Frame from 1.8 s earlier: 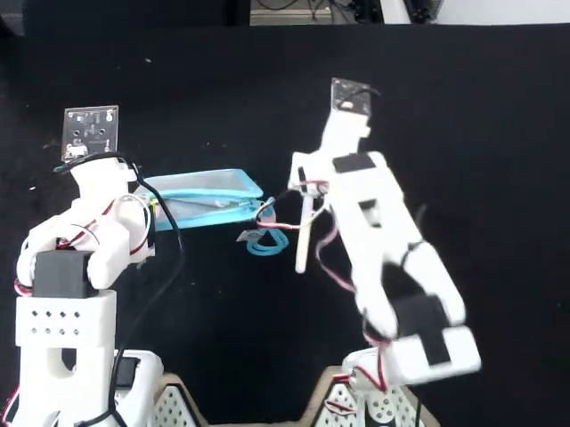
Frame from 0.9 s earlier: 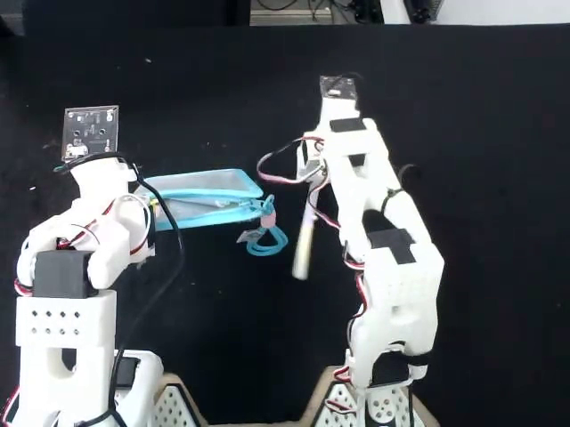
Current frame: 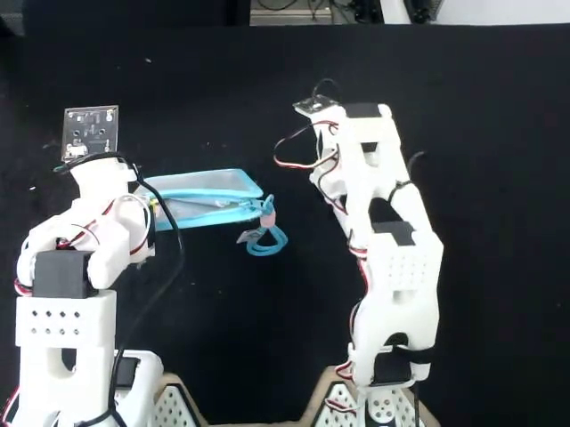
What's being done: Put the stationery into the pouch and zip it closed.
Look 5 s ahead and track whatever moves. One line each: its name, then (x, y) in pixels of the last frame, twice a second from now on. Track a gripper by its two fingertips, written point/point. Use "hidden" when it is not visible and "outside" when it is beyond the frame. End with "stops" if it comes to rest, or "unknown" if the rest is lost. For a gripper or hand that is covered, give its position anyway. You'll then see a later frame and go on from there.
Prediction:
white pen: (345, 217) (347, 217) (370, 228) (305, 223) (247, 219) (216, 220) (216, 206) (213, 203) (199, 209) stops
right gripper: (326, 187)/(338, 180) (329, 185)/(341, 178) (346, 181)/(361, 174) (293, 198)/(309, 184) (245, 211)/(262, 190) (214, 205)/(230, 186) (205, 202)/(221, 184) (201, 203)/(215, 186) (183, 221)/(200, 195) (250, 192)/(278, 168) (273, 229)/(304, 196)

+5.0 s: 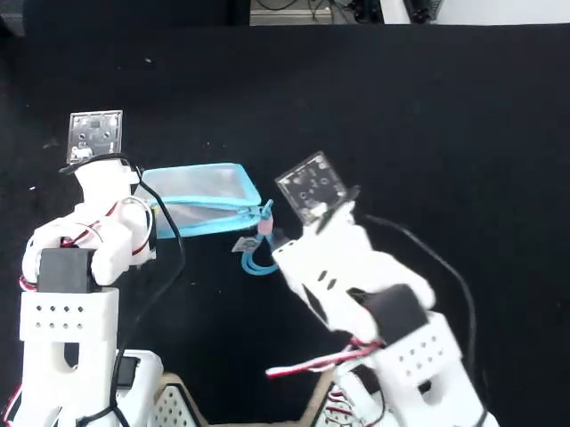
right gripper: (273, 229)/(304, 196) (269, 228)/(307, 200) (250, 235)/(290, 207) (243, 231)/(277, 200) (258, 217)/(282, 194) (256, 221)/(272, 206) (233, 247)/(248, 229) (227, 257)/(246, 231) (225, 260)/(246, 232) (232, 256)/(256, 227) (240, 251)/(266, 222)

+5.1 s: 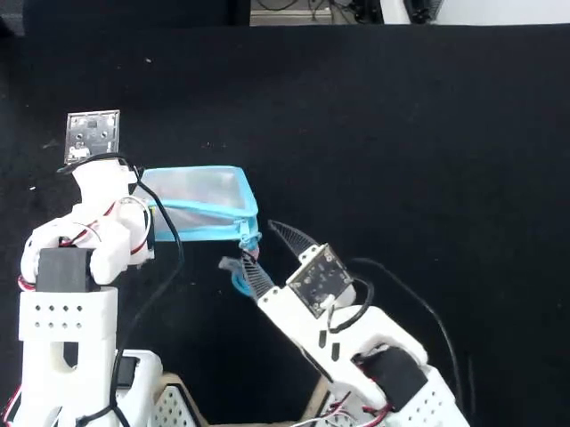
right gripper: (241, 250)/(268, 221) (244, 246)/(266, 222) (247, 243)/(265, 224) (248, 241)/(263, 226) (242, 248)/(258, 230) (240, 251)/(252, 240) (248, 246)/(257, 237) (251, 242)/(262, 230) (245, 246)/(258, 231) (245, 246)/(257, 232) (271, 227)/(279, 217)

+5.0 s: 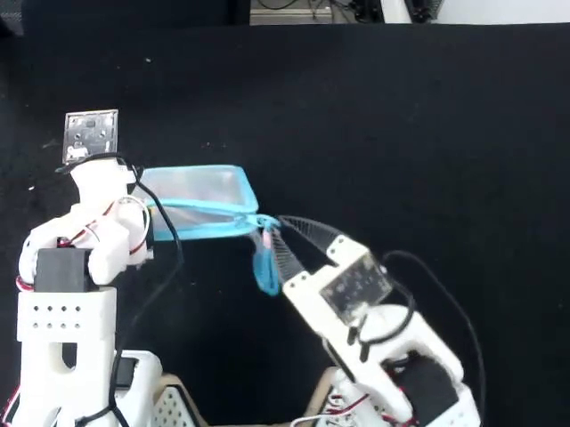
clear pouch with blue zipper: (195, 203) (193, 200) (191, 203) (188, 207) (176, 207) stops
white pen: (195, 206) (192, 202) (189, 203) (185, 206) (175, 206) stops
left gripper: (144, 203)/(151, 208) (143, 191)/(150, 197) (142, 189)/(149, 194) (138, 191)/(145, 197) (123, 191)/(130, 197) stops
right gripper: (271, 227)/(279, 217) (257, 200)/(266, 191) (239, 204)/(249, 196) (230, 220)/(239, 211) (224, 241)/(233, 228) (227, 247)/(240, 223) (226, 257)/(256, 220) (215, 247)/(242, 213) (215, 258)/(235, 230) (221, 260)/(240, 234) (223, 259)/(242, 233)

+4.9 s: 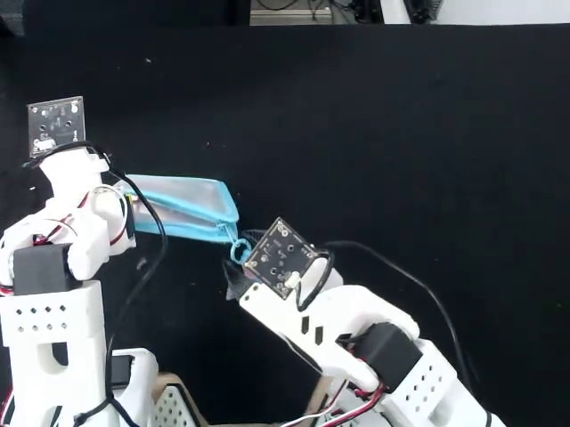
clear pouch with blue zipper: (176, 207) (176, 206) (176, 206) (175, 206) (176, 205) (176, 204) (175, 202) (170, 186) (169, 175) (175, 175) (183, 163)
white pen: (175, 206) (175, 205) (175, 205) (175, 205) (175, 205) (175, 204) (175, 203) (171, 189) (170, 175) (176, 173) hidden
left gripper: (123, 191)/(130, 197) (122, 191)/(130, 197) (122, 191)/(129, 197) (121, 191)/(128, 197) (122, 191)/(129, 197) (121, 190)/(129, 195) (120, 188)/(128, 193) (105, 164)/(132, 168) (72, 156)/(122, 151) (95, 174)/(146, 177) (120, 156)/(161, 168)
right gripper: (223, 259)/(241, 232) (226, 259)/(242, 236) (227, 257)/(242, 236) (222, 254)/(239, 235) (230, 245)/(242, 231) (235, 233)/(243, 222) (234, 223)/(241, 213) (226, 203)/(234, 194) (223, 172)/(232, 164) (230, 164)/(239, 156) (217, 197)/(226, 188)

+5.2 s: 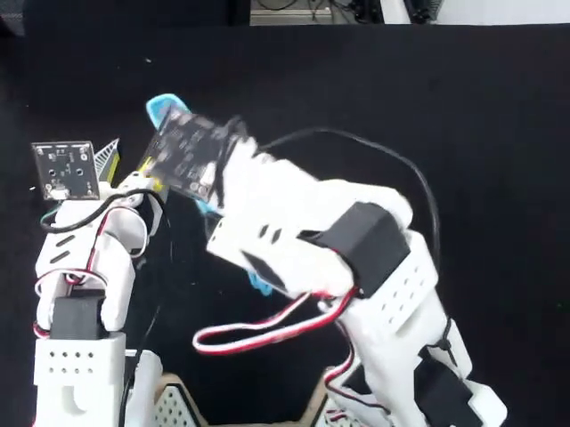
clear pouch with blue zipper: (185, 155) (171, 167) (186, 157) (202, 146) (203, 141) (179, 155) (160, 175) stops
left gripper: (118, 139)/(157, 151) (117, 189)/(166, 195) (124, 190)/(177, 196) (132, 191)/(188, 198) (128, 195)/(188, 200) (118, 199)/(177, 202) (111, 201)/(167, 204) (84, 213)/(135, 215) (71, 209)/(118, 208) (77, 204)/(114, 191) (82, 201)/(101, 193)
right gripper: (207, 216)/(215, 207) (199, 219)/(208, 210) (204, 209)/(213, 200) (208, 199)/(217, 190) (210, 196)/(222, 182) (210, 202)/(228, 181) (212, 219)/(230, 198) (218, 252)/(230, 231) (223, 269)/(232, 249) (222, 272)/(232, 254) (222, 272)/(232, 254)

